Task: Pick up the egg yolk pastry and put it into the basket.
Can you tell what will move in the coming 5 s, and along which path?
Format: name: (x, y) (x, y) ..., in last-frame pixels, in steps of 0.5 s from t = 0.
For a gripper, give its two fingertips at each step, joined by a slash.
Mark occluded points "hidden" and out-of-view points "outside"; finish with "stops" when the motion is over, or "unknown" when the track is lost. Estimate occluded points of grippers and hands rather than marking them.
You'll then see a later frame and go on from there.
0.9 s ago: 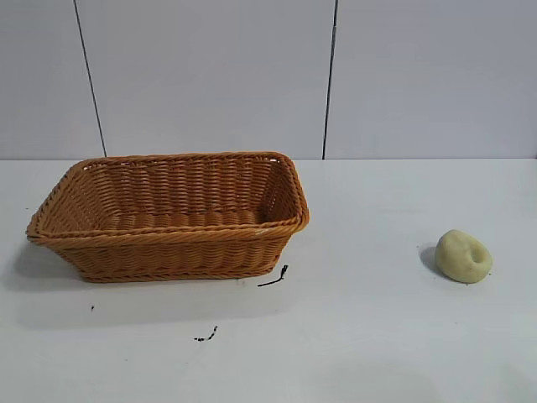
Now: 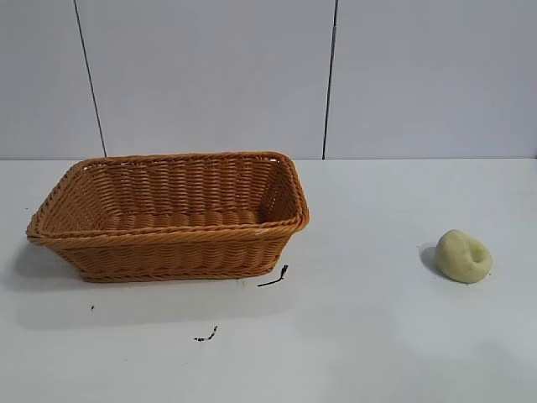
pale yellow egg yolk pastry: (463, 256) (463, 256) (463, 256) (463, 256) (463, 256) (466, 256) (476, 181) (403, 107) (259, 109) (220, 179) (196, 221)
robot's right gripper: outside outside (466, 185)/(519, 183) (436, 224)/(483, 222) (432, 237)/(477, 234) (440, 251)/(464, 249) (452, 196)/(463, 195) (409, 78)/(420, 77) (224, 108)/(234, 107) (184, 205)/(194, 201) (161, 182)/(203, 169)

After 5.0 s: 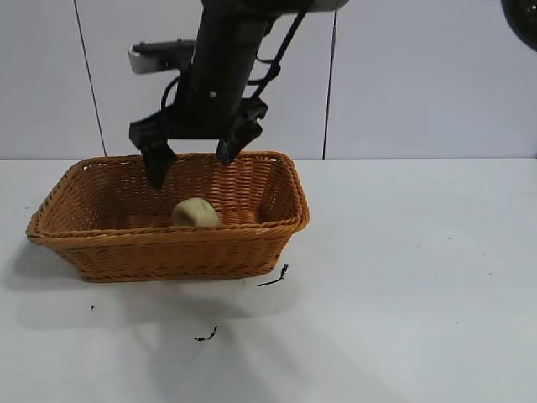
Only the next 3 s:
robot's right gripper: (159, 171)/(202, 159) (244, 75)/(284, 72) (384, 78)/(424, 77) (433, 57)/(476, 55) (510, 49)/outside outside outside

